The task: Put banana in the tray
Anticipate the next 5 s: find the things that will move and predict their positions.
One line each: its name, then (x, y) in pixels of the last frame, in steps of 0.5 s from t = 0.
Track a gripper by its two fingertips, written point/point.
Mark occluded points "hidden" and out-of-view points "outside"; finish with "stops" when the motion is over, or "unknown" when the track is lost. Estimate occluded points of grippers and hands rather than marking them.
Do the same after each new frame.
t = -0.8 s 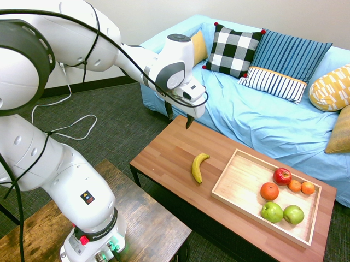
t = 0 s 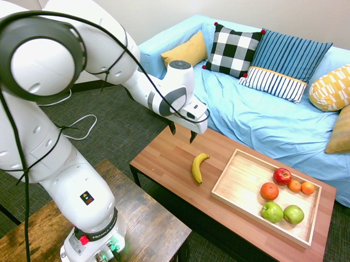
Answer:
yellow banana: (197, 166) (197, 166) (197, 166) (197, 166) (197, 166) (199, 165) (213, 158) (234, 165) (242, 172) (245, 179) (245, 182)
gripper: (191, 140)/(176, 132) (201, 157)/(186, 149) (203, 167)/(189, 160) (204, 170)/(190, 162) (203, 172)/(191, 165) (200, 169)/(194, 165) (216, 158)/(211, 155) (239, 166)/(235, 162) (247, 175)/(243, 171) (248, 182)/(244, 178) (247, 184)/(243, 179)

